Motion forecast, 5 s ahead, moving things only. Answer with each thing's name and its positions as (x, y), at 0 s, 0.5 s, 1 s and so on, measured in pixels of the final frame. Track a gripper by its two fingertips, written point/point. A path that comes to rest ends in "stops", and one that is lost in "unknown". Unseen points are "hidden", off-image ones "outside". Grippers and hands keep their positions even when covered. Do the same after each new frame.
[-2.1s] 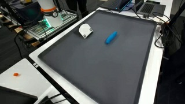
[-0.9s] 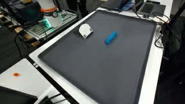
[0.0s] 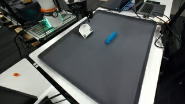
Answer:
white dough scraper: (86, 31) (86, 31) (86, 31) (86, 31) (86, 31) (86, 30) (87, 31) (89, 30) (97, 22) (106, 19) (111, 22)
gripper: (79, 19)/(89, 22) (81, 21)/(90, 24) (82, 23)/(92, 25) (82, 26)/(92, 27) (82, 27)/(92, 29) (85, 28)/(91, 29) (89, 29)/(89, 29) (90, 29)/(90, 29) (97, 21)/(98, 21) (105, 18)/(106, 18) (110, 22)/(110, 22)

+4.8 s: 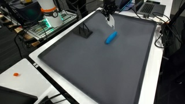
white dough scraper: (110, 21) (112, 23) (113, 23) (113, 23) (115, 25) (116, 28) (116, 29) (116, 30) (115, 31) (115, 29) (115, 26)
gripper: (108, 20)/(109, 20) (111, 23)/(111, 23) (111, 23)/(111, 22) (111, 22)/(112, 22) (113, 25)/(113, 25) (114, 28)/(114, 28) (114, 29)/(114, 29) (114, 30)/(114, 30) (113, 31)/(113, 30) (113, 28)/(113, 28) (113, 26)/(113, 26)

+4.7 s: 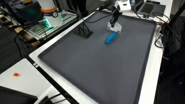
white dough scraper: (114, 27) (116, 26) (116, 26) (114, 29) (114, 30) (113, 32) (113, 32) (113, 32) (112, 30) (113, 30) (114, 30)
gripper: (112, 27)/(113, 27) (114, 25)/(114, 25) (114, 26)/(114, 26) (112, 28)/(112, 28) (111, 30)/(112, 30) (111, 31)/(111, 31) (111, 32)/(111, 32) (111, 32)/(111, 31) (110, 30)/(110, 30) (110, 29)/(110, 29) (112, 28)/(112, 28)

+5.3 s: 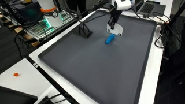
white dough scraper: (114, 29) (113, 32) (112, 33) (111, 33) (110, 34) (110, 34) (111, 33) (112, 32) (113, 31) (111, 33) (110, 35)
gripper: (112, 29)/(112, 29) (110, 32)/(111, 32) (110, 33)/(110, 33) (109, 33)/(109, 33) (108, 34)/(108, 34) (108, 33)/(108, 33) (108, 33)/(108, 33) (109, 31)/(109, 31) (110, 31)/(110, 31) (108, 33)/(108, 33) (107, 35)/(107, 35)

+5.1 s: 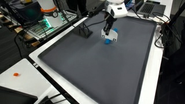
white dough scraper: (110, 35) (109, 35) (108, 35) (108, 35) (107, 33) (107, 29) (107, 21) (101, 16) (93, 16) (88, 22) (87, 25)
gripper: (107, 35)/(107, 35) (106, 36)/(106, 36) (106, 36)/(106, 36) (105, 35)/(105, 34) (104, 33)/(104, 33) (105, 29)/(105, 28) (105, 20)/(105, 20) (99, 15)/(99, 14) (92, 15)/(92, 15) (89, 21)/(89, 21) (89, 23)/(89, 23)

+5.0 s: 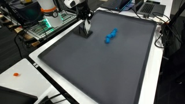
white dough scraper: (87, 25) (87, 29) (88, 30) stops
gripper: (89, 23)/(89, 23) (89, 28)/(89, 28) (89, 29)/(89, 29) (89, 29)/(89, 29) (89, 29)/(89, 29) (88, 28)/(89, 28) (89, 28)/(89, 28) (89, 29)/(89, 29) (89, 29)/(89, 29) (89, 29)/(89, 29) (87, 29)/(90, 30)

